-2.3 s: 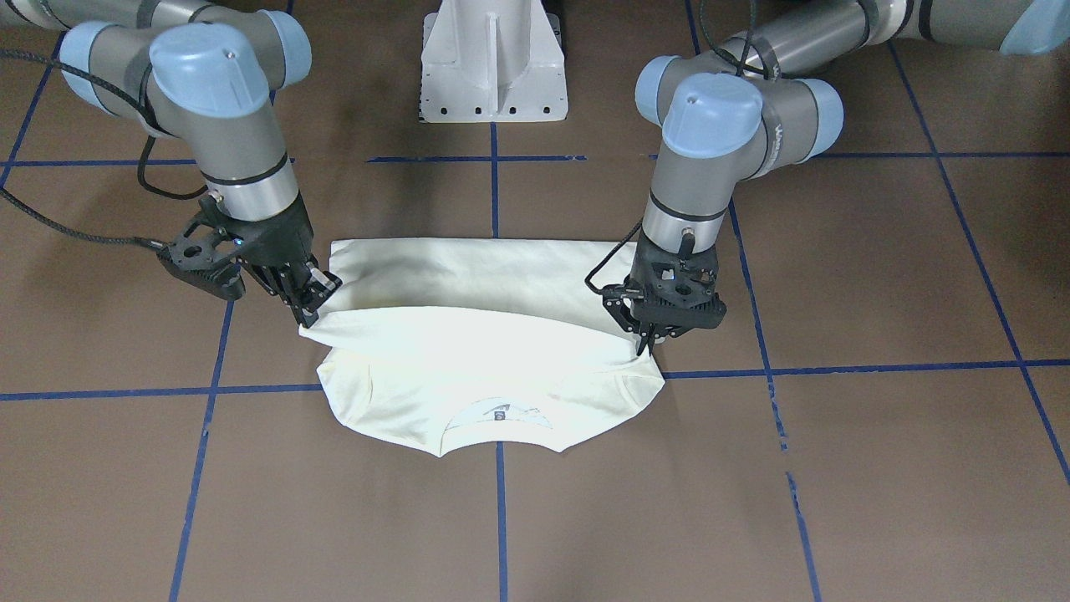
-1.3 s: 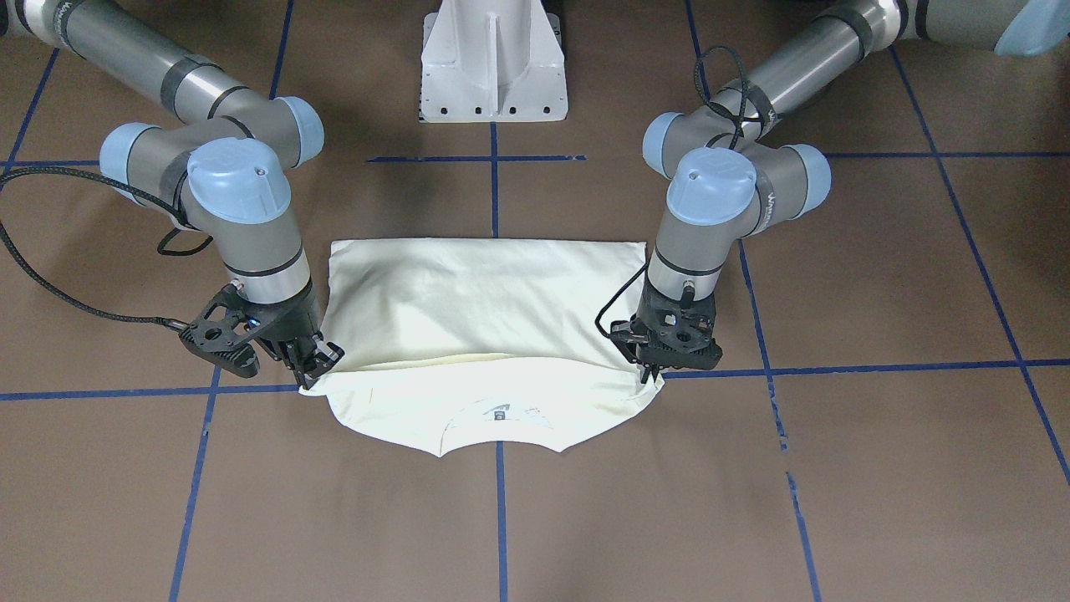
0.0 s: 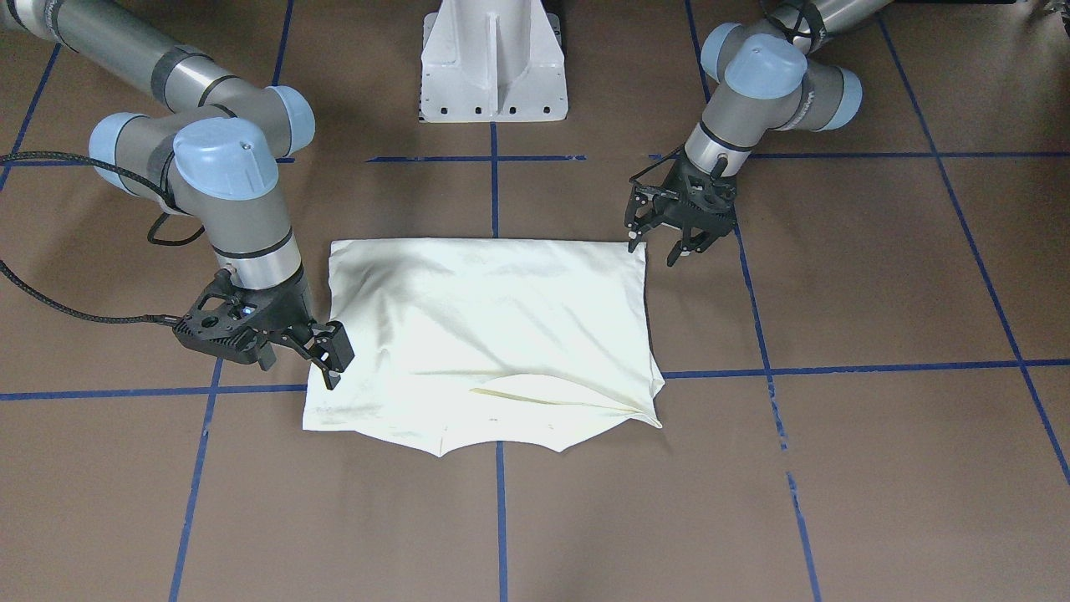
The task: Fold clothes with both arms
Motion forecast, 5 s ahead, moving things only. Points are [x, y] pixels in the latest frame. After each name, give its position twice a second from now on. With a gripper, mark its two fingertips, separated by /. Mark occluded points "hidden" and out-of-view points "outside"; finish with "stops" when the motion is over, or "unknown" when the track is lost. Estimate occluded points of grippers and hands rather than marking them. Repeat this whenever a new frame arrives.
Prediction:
white T-shirt: [487, 339] [487, 339] [487, 339] [487, 339] [487, 339] [511, 350] [547, 367] [575, 388] [586, 416] [590, 428] [590, 428]
robot's left gripper: [673, 264]/[628, 247] [658, 263]/[634, 255] [654, 266]/[631, 258] [645, 260]/[625, 253] [635, 252]/[620, 246] [631, 250]/[629, 249] [704, 312]/[702, 311] [756, 437]/[753, 437] [739, 533]/[737, 532] [774, 533]/[746, 525] [812, 494]/[744, 466]
robot's right gripper: [333, 384]/[273, 367] [333, 384]/[273, 367] [330, 384]/[270, 367] [329, 384]/[270, 366] [328, 384]/[269, 367] [329, 384]/[269, 367] [330, 384]/[271, 366] [333, 383]/[274, 366] [336, 377]/[277, 361] [355, 372]/[297, 354] [418, 373]/[378, 355]

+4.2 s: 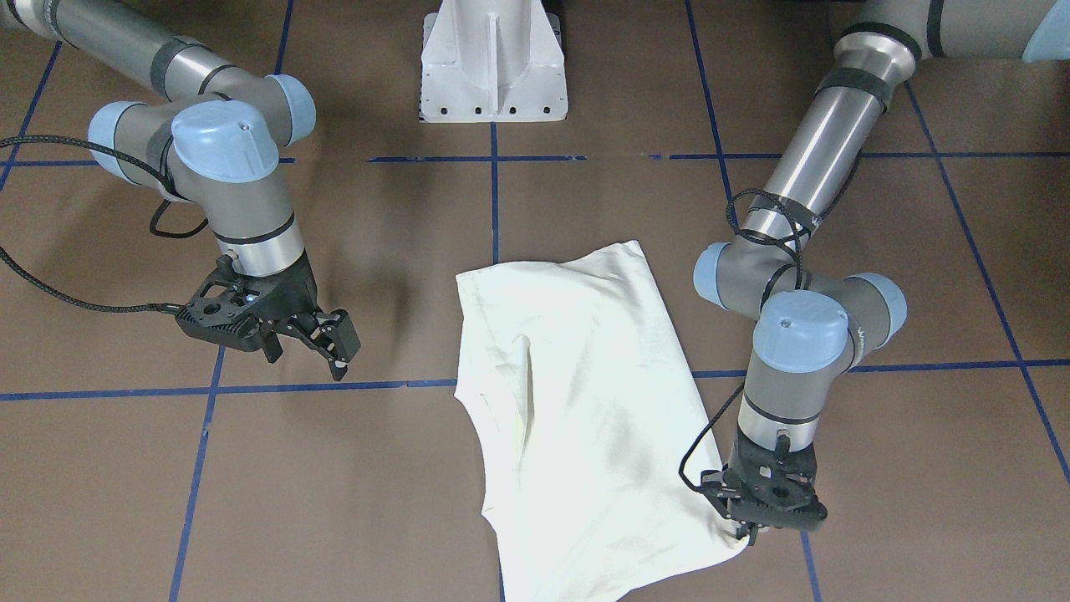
white T-shirt: [590, 428] [590, 428] [590, 428] [590, 428] [590, 428] [590, 428] [570, 418] [530, 397] [497, 380] stops
robot's left gripper: [745, 539]/[742, 539] [798, 514]/[742, 494] [813, 490]/[745, 462] [815, 488]/[748, 460] [815, 488]/[748, 460] [817, 487]/[750, 459] [812, 483]/[745, 454] [804, 467]/[739, 437] [796, 461]/[731, 432] [740, 407]/[681, 381] [667, 306]/[617, 280]
robot's right gripper: [339, 376]/[280, 359] [379, 368]/[325, 349] [436, 382]/[409, 369] [471, 385]/[444, 373] [480, 375]/[453, 363] [474, 372]/[460, 365] [465, 363]/[464, 363] [415, 323]/[414, 323] [386, 297]/[384, 297] [401, 271]/[360, 260] [393, 248]/[349, 241]

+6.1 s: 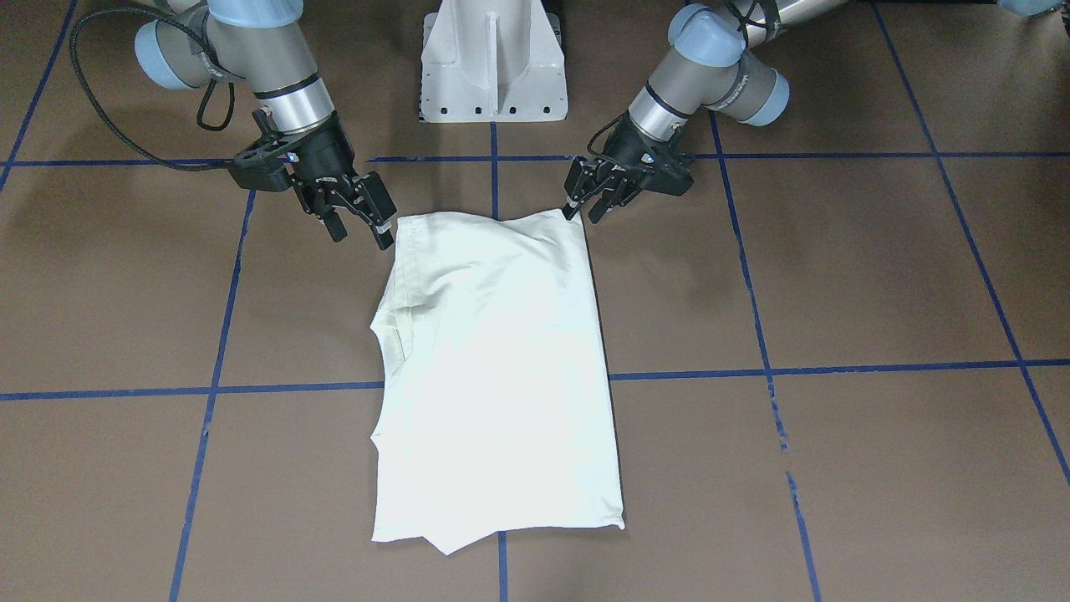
robot's left gripper: [589, 221]/[565, 217] [586, 216]/[562, 213] [582, 212]/[557, 209] [579, 210]/[554, 208] [578, 212]/[555, 209] [568, 215]/[561, 214] [563, 213]/[562, 213] stops
robot's right gripper: [387, 248]/[344, 241] [387, 249]/[343, 242] [386, 249]/[343, 242] [386, 250]/[343, 243] [386, 250]/[343, 243] [386, 250]/[343, 243] [388, 251]/[348, 241] [420, 234]/[390, 220] [433, 222]/[410, 204] [444, 227]/[421, 207] [454, 235]/[431, 214]

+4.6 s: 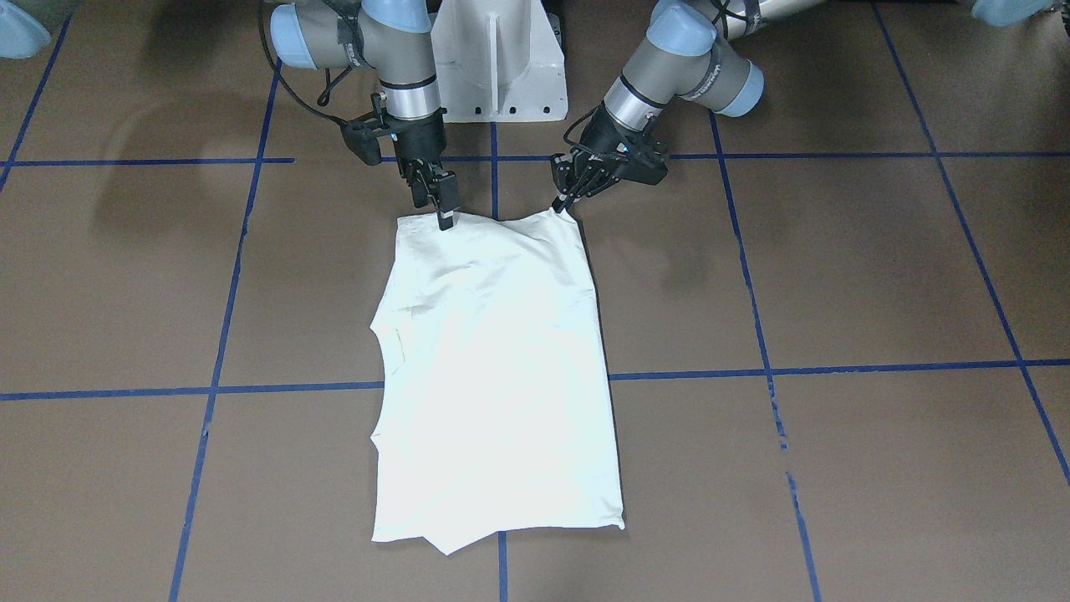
white T-shirt: [497, 380] [497, 380] [497, 380] [496, 375] [494, 326] [492, 277] [489, 242] [488, 268] [485, 285] [481, 294] [478, 304]
robot's left gripper: [557, 211]/[556, 211] [557, 212]/[556, 212] [557, 212]/[556, 211] [556, 211]/[556, 211] [551, 187]/[550, 187] [555, 116]/[554, 116] [551, 82]/[550, 82] [549, 147]/[548, 147] [537, 238]/[536, 238] [530, 306]/[529, 306] [529, 336]/[527, 336]
robot's right gripper: [446, 229]/[423, 208] [455, 237]/[432, 217] [450, 241]/[436, 228] [443, 239]/[442, 238] [435, 220]/[434, 220] [417, 132]/[416, 131] [405, 114]/[404, 114] [396, 167]/[395, 167] [394, 227]/[394, 226] [393, 298]/[393, 297] [388, 335]/[387, 334]

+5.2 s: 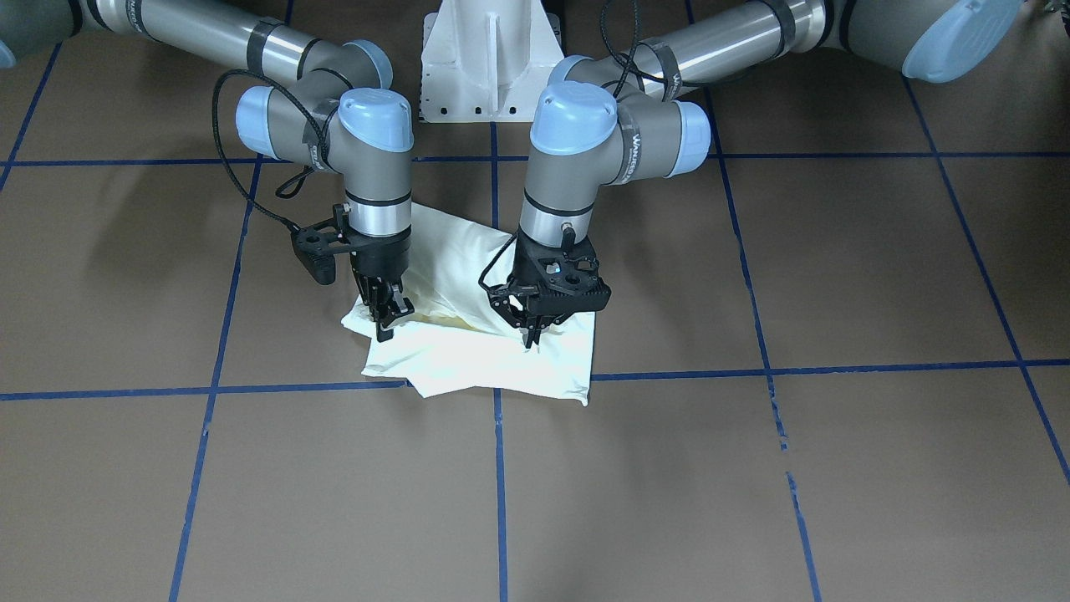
robot's left gripper: [530, 344]/[529, 344] [535, 349]/[524, 349] [567, 341]/[511, 326] [572, 320]/[522, 283] [561, 310]/[524, 261] [563, 317]/[532, 267] [557, 308]/[529, 260] [543, 286]/[529, 257] [543, 268]/[535, 254] [570, 250]/[570, 250] [565, 230]/[565, 229]
robot's right gripper: [384, 339]/[383, 338] [386, 349]/[373, 337] [390, 355]/[351, 323] stops

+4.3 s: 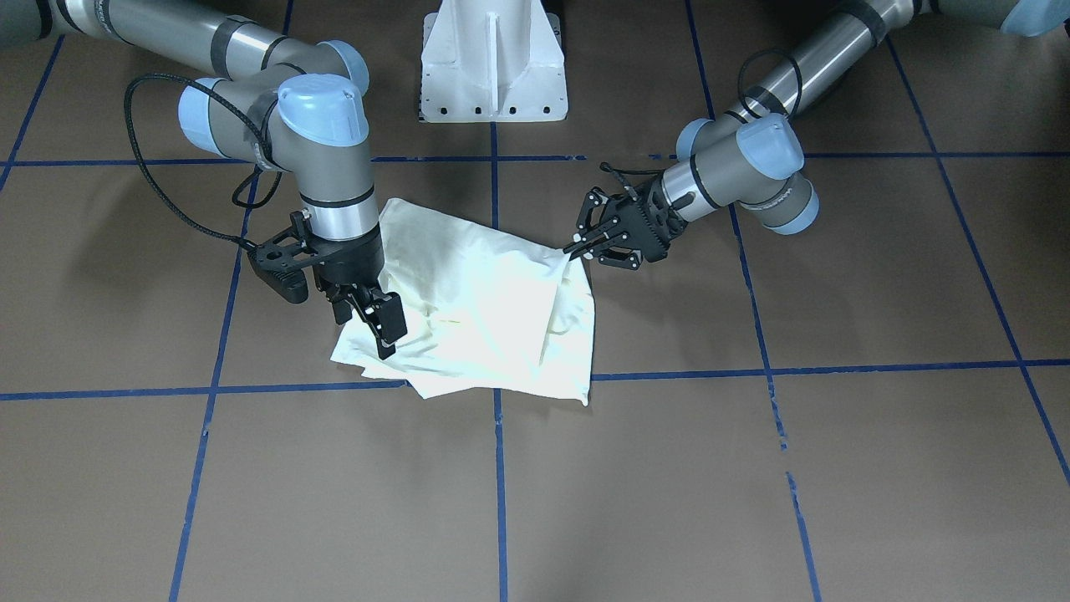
white T-shirt: [476, 304] [481, 300] [486, 294] [491, 289] stops
robot's left gripper: [567, 257]/[563, 250] [566, 236]/[566, 236] [570, 221]/[569, 221] [580, 223]/[579, 223] [590, 231]/[589, 231] [591, 234]/[589, 232] [613, 252]/[590, 223] [609, 250]/[581, 213] [568, 232]/[537, 199] [572, 231]/[539, 202] [583, 237]/[550, 211]

